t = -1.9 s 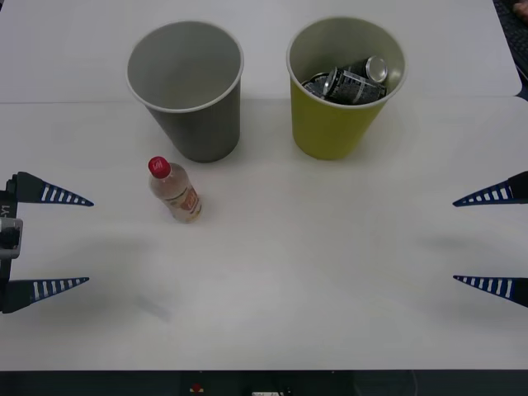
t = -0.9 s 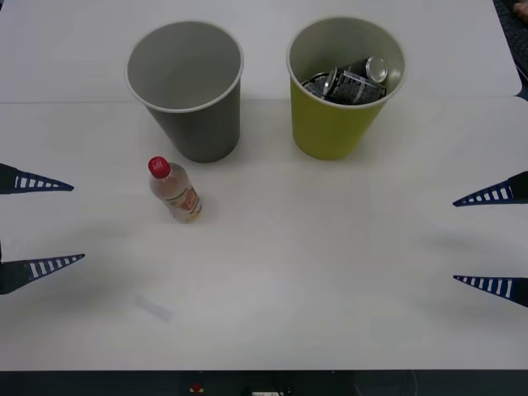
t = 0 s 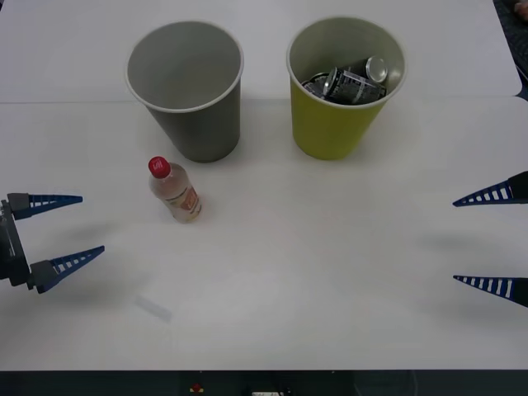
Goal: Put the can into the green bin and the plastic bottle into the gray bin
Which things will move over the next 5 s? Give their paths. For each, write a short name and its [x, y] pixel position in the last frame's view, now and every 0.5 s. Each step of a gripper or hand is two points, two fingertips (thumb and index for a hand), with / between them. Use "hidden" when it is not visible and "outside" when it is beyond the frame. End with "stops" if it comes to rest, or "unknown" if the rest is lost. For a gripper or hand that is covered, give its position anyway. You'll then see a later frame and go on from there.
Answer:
clear plastic bottle with red cap: [176, 191] [176, 191] [176, 191] [176, 191] [176, 192] [177, 193] [149, 191] [122, 178] [104, 150] [92, 105] [113, 58]
human hand: [521, 2]/[515, 10] [508, 7]/[510, 17] [507, 5]/[508, 18] [507, 7]/[507, 18] [507, 7]/[507, 18] [507, 7]/[507, 18] [507, 7]/[507, 18] stops
robot's left gripper: [100, 248]/[79, 203] [121, 240]/[103, 197] [160, 226]/[142, 186] [189, 217]/[169, 179] [202, 212]/[183, 179] [194, 198]/[189, 189] [167, 199]/[164, 190] [141, 193]/[138, 183] [122, 168]/[119, 159] [110, 128]/[105, 119] [127, 76]/[120, 70]

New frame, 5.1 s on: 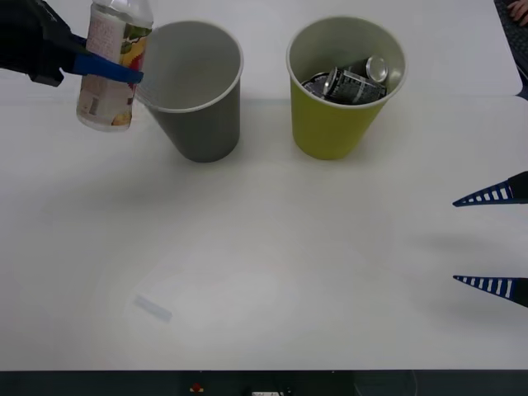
clear plastic bottle with red cap: [116, 52] [166, 16] [185, 16] [201, 87] [202, 90] [204, 93] stops
robot's left gripper: [133, 71]/[126, 64] [178, 32]/[169, 26] [189, 22]/[179, 16] [216, 38]/[179, 13] [191, 61]/[162, 29] [156, 100]/[137, 55] [126, 145]/[114, 91] [97, 195]/[93, 135] [63, 236]/[65, 169] [47, 264]/[51, 192] [45, 272]/[51, 200]

